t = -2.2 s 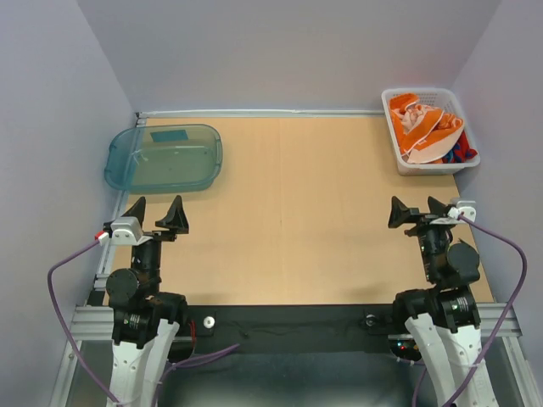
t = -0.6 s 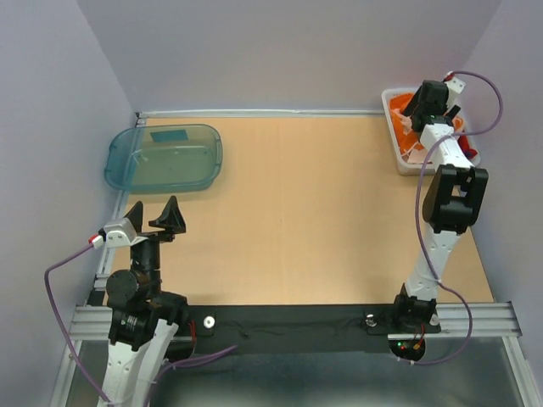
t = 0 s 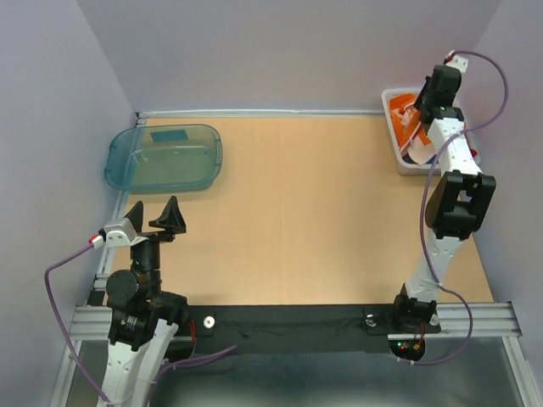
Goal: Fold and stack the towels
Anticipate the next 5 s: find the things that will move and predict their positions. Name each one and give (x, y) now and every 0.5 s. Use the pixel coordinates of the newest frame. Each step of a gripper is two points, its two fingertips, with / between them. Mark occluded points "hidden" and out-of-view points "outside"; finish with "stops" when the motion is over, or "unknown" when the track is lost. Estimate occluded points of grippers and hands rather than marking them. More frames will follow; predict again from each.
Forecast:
orange Doraemon towel: (423, 126) (390, 85) (353, 155) (316, 225) (316, 225) (314, 227) (309, 238) (305, 246) stops
robot's left gripper: (142, 200)/(173, 194) (153, 192)/(184, 188) (179, 184)/(205, 185) (218, 216)/(238, 214) (264, 209)/(286, 209) (288, 203)/(304, 204) (275, 233)/(283, 233) (252, 223)/(274, 219) (249, 177)/(270, 181) (254, 176)/(269, 183) (254, 176)/(269, 184)
robot's right gripper: (427, 98)/(427, 98) (397, 36)/(397, 36) (302, 218)/(302, 218) (295, 234)/(317, 229) (350, 196)/(370, 202) (352, 200)/(373, 206) (343, 205)/(361, 209) (341, 184)/(359, 187) (355, 178)/(371, 179) (355, 185)/(366, 184) (357, 184)/(363, 183)

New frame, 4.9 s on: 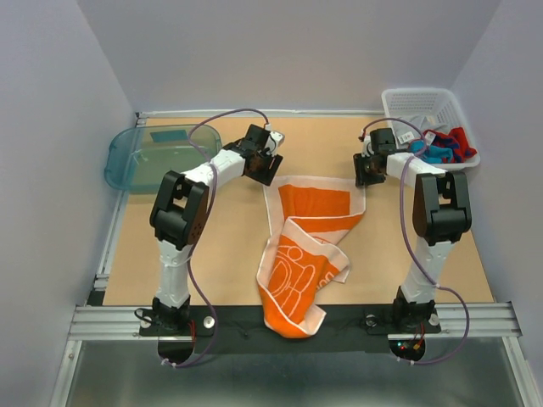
orange Doraemon towel: (305, 246) (306, 244) (306, 239) (306, 234) (301, 179) (301, 99) (317, 111) (320, 153) (310, 159) (303, 147) (304, 160)
robot's left gripper: (254, 174)/(269, 182) (256, 175)/(272, 182) (261, 175)/(273, 180) (267, 178)/(267, 178) (257, 110)/(257, 110) (234, 40)/(234, 40) (200, 49)/(200, 49) (216, 21)/(216, 21) (245, 67)/(245, 67) (246, 71)/(246, 71) (248, 109)/(248, 109)
robot's right gripper: (355, 184)/(365, 183) (359, 182)/(359, 182) (359, 182)/(359, 182) (358, 181)/(358, 181) (363, 114)/(363, 114) (396, 35)/(396, 35) (441, 31)/(441, 31) (425, 2)/(425, 2) (365, 63)/(365, 63) (358, 79)/(358, 79) (358, 109)/(358, 109)

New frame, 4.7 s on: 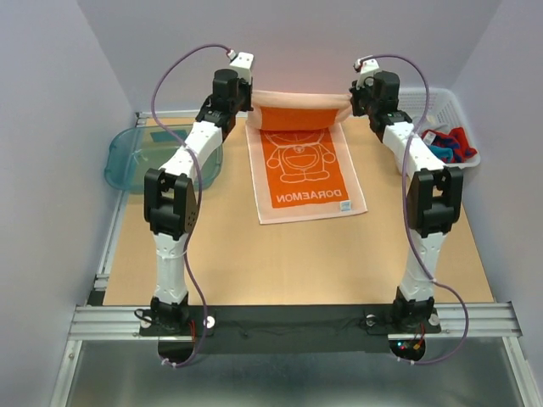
orange Doraemon towel: (304, 156) (305, 163) (306, 171) (307, 175) (306, 176) (306, 176) (306, 176) (306, 176) (309, 180) stops
robot's left gripper: (248, 95)/(248, 95) (247, 109)/(247, 109) (255, 156)/(255, 156) (258, 186)/(258, 186) (261, 202)/(261, 202) (245, 212)/(264, 213) (249, 205)/(263, 202) (267, 189)/(278, 187) (264, 204)/(275, 203) stops
robot's right gripper: (354, 98)/(354, 98) (362, 108)/(362, 108) (362, 138)/(362, 138) (363, 171)/(363, 171) (364, 181)/(365, 181) (366, 184)/(381, 185) (353, 168)/(365, 171) (334, 177)/(343, 176) (337, 187)/(345, 186) (342, 193)/(351, 192) (345, 200)/(354, 199)

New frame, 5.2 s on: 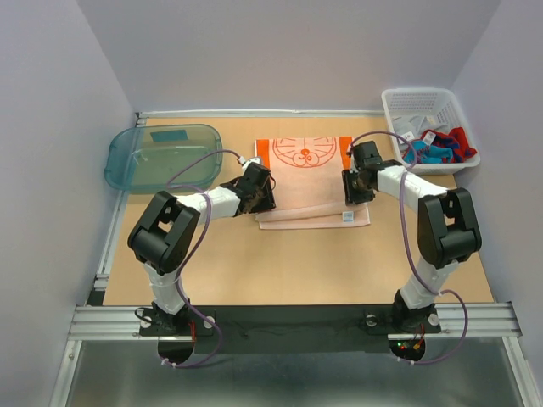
robot's left gripper: (263, 207)/(274, 205) (263, 209)/(274, 207) (268, 207)/(282, 208) (293, 201)/(309, 208) (303, 212)/(318, 223) (312, 224)/(324, 234) (302, 225)/(316, 232) (269, 226)/(283, 227) (253, 224)/(266, 223) stops
robot's right gripper: (348, 203)/(357, 202) (351, 215)/(360, 215) (355, 209)/(367, 211) (343, 198)/(362, 199) (343, 197)/(365, 198) (345, 193)/(367, 194) (348, 203)/(364, 205) (362, 219)/(370, 221) (365, 222)/(371, 224) stops

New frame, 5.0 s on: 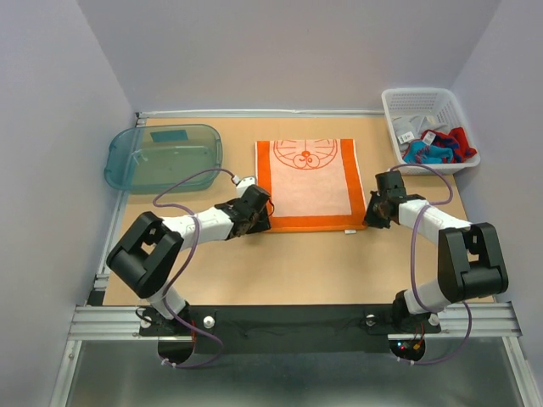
orange Doraemon towel: (310, 186) (310, 186) (303, 205) (301, 215) (301, 215) (301, 215) (302, 223) (307, 235) stops
robot's left gripper: (254, 226)/(267, 224) (261, 223)/(261, 223) (248, 244)/(248, 244) (235, 257)/(252, 253) (252, 173)/(264, 170) (251, 174)/(259, 173) (250, 185)/(259, 183) (237, 193)/(260, 193) (238, 180)/(261, 190) (246, 180)/(267, 193) (253, 176)/(270, 190)
robot's right gripper: (366, 223)/(367, 223) (365, 223)/(366, 223) (362, 242)/(363, 242) (359, 246)/(372, 253) (346, 171)/(353, 175) (334, 164)/(340, 167) (337, 173)/(343, 176) (343, 180)/(358, 180) (345, 182)/(355, 177) (346, 190)/(353, 185) (350, 187)/(350, 187)

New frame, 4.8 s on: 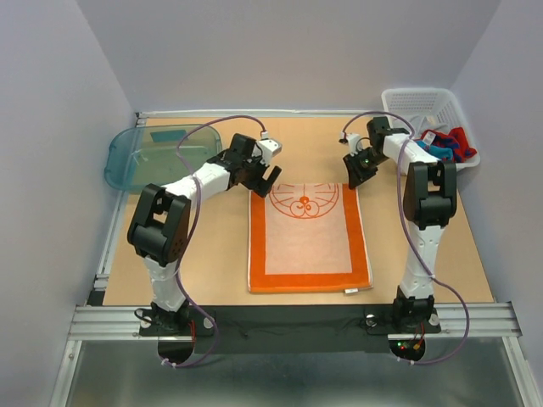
orange Doraemon towel: (308, 238) (308, 238) (308, 238) (306, 237) (305, 222) (304, 209) (303, 210) (304, 216) (305, 221) (305, 225) (305, 227)
robot's left gripper: (252, 176)/(270, 191) (254, 178)/(267, 189) (254, 183)/(265, 191) (258, 186)/(261, 188) (258, 179)/(258, 180) (258, 156)/(258, 157) (253, 177)/(254, 178) (256, 204)/(256, 204) (252, 214)/(253, 214) (253, 221)/(254, 221) (252, 229)/(253, 229)
robot's right gripper: (348, 188)/(352, 185) (350, 187)/(350, 187) (352, 187)/(352, 187) (352, 187)/(352, 187) (351, 177)/(351, 177) (353, 154)/(353, 154) (356, 173)/(356, 173) (361, 191)/(361, 191) (362, 200)/(362, 200) (364, 207)/(364, 207) (363, 216)/(363, 216)

